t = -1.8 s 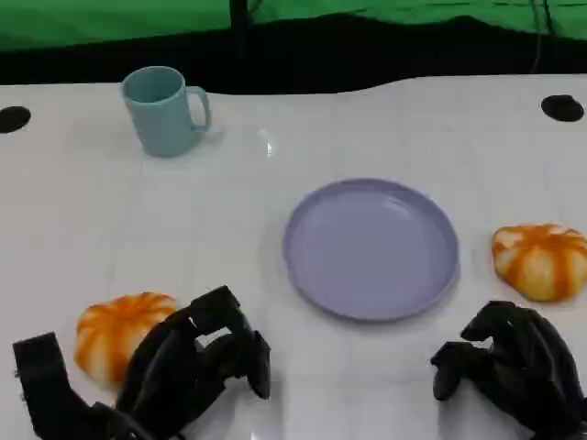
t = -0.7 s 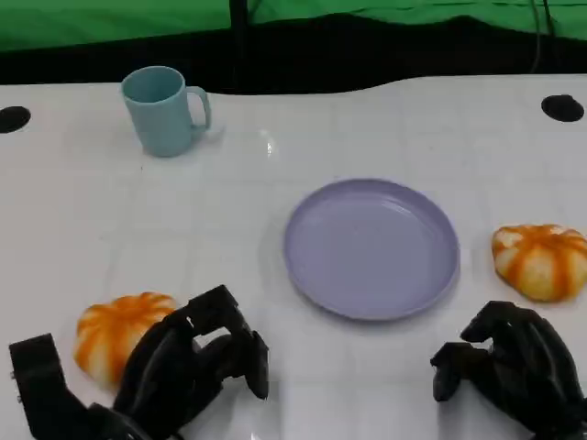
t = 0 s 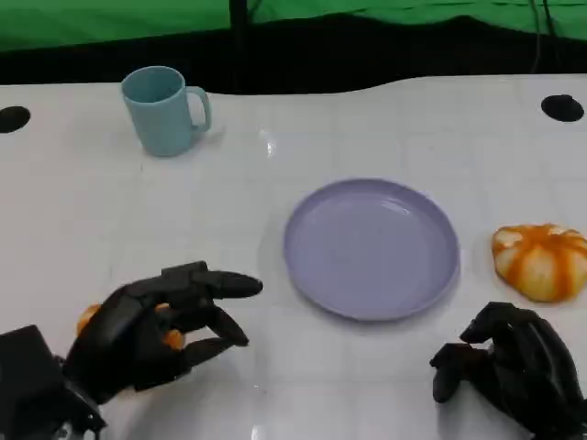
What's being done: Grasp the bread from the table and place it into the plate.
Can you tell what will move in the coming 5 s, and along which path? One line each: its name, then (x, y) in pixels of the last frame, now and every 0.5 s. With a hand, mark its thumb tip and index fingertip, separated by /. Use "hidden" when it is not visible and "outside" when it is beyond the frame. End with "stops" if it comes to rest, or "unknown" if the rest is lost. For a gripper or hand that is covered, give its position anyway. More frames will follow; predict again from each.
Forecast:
orange striped bread bun: (128, 341) (128, 341) (128, 341) (128, 341) (128, 341) (128, 333) (130, 325) (131, 317) (141, 299) (158, 275) (192, 247)
left black robot hand: (234, 342)/(261, 286) (218, 351)/(246, 266) (172, 374)/(204, 267) (150, 389)/(177, 289) (138, 388)/(170, 300) (136, 376)/(166, 295) (143, 366)/(168, 292) (150, 355)/(171, 289) (163, 336)/(180, 275) (180, 311)/(194, 254) (213, 283)/(227, 228)

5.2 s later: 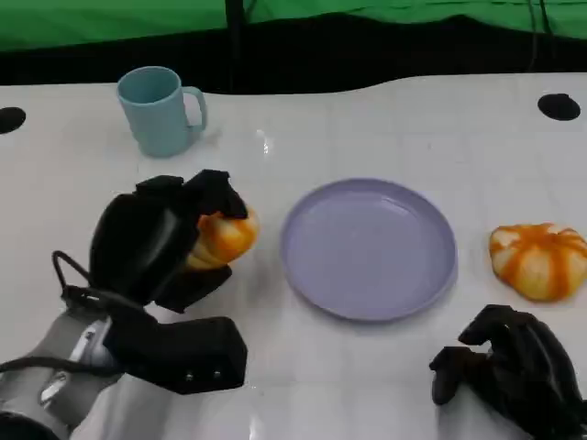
orange striped bread bun: (210, 234) (260, 219) (306, 211) (340, 212) (349, 228) (347, 245) (346, 251) stops
left black robot hand: (230, 270)/(245, 216) (279, 259)/(295, 203) (321, 251)/(341, 197) (351, 249)/(376, 197) (352, 267)/(393, 201) (359, 262)/(398, 176) (350, 271)/(382, 171) (329, 279)/(353, 198) (308, 282)/(324, 238) (287, 285)/(295, 278) (278, 367)/(263, 319)

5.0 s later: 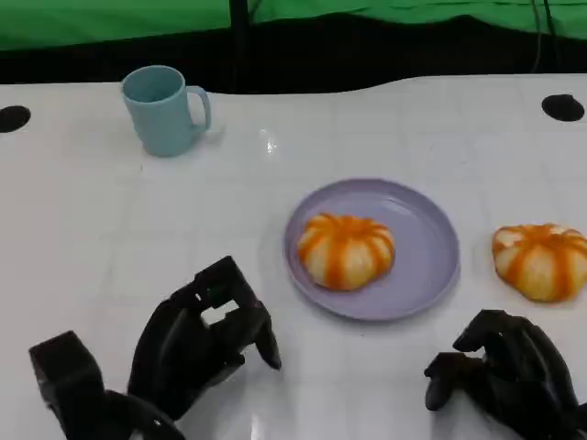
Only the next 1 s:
left black robot hand: (278, 367)/(263, 319) (262, 391)/(235, 332) (253, 401)/(226, 343)

